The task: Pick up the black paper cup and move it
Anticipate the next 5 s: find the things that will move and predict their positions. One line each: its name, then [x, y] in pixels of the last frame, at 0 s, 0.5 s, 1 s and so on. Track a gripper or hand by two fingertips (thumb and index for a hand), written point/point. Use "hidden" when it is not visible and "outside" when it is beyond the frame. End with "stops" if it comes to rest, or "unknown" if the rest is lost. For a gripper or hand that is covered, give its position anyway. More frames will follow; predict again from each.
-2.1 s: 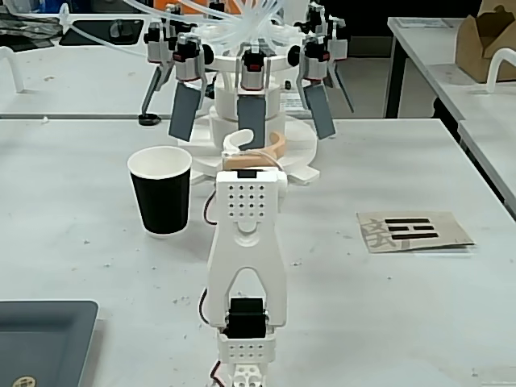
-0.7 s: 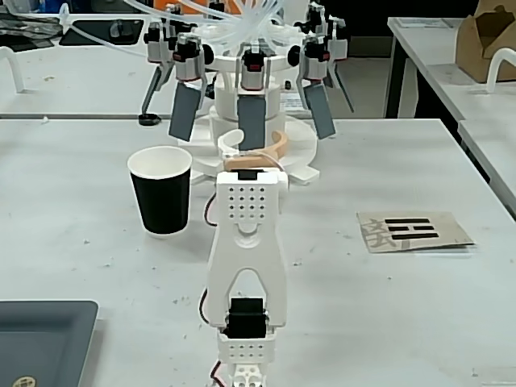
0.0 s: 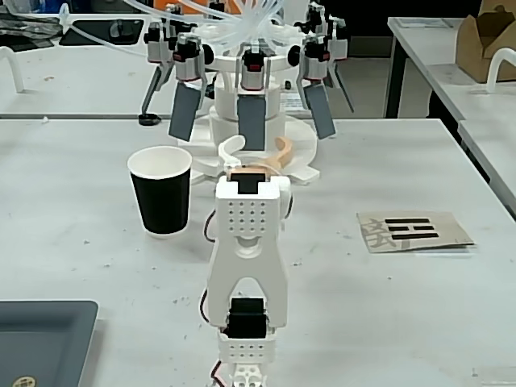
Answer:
white and tan robot gripper: [242, 139]/[278, 140] [232, 156]/[285, 159] [199, 176]/[285, 176] [168, 196]/[269, 187] [141, 201]/[246, 184] [123, 198]/[228, 176] [113, 195]/[218, 170] [107, 193]/[207, 168] [100, 191]/[197, 166] [101, 186]/[193, 166] [124, 175]/[193, 166]
human hand: outside outside outside [485, 35]/[492, 37] [490, 39]/[498, 40] [495, 32]/[503, 36] [494, 18]/[504, 24] outside outside outside outside

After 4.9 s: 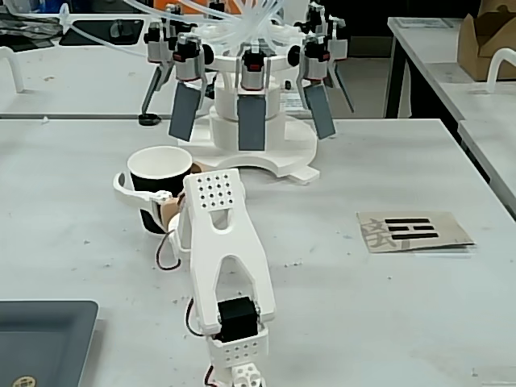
black paper cup: [161, 191] [168, 187] [172, 183] [179, 182] [190, 182] [200, 183] [220, 182] [244, 177] [247, 155] [250, 150] [253, 147]
white and tan robot gripper: [121, 176]/[193, 166] [138, 171]/[193, 166] [147, 166]/[195, 164] [153, 165]/[203, 162] [163, 166]/[214, 161] [173, 167]/[226, 161] [194, 164]/[249, 160] [220, 158]/[269, 158] [225, 138]/[271, 139] [228, 134]/[274, 135] [230, 132]/[276, 133]

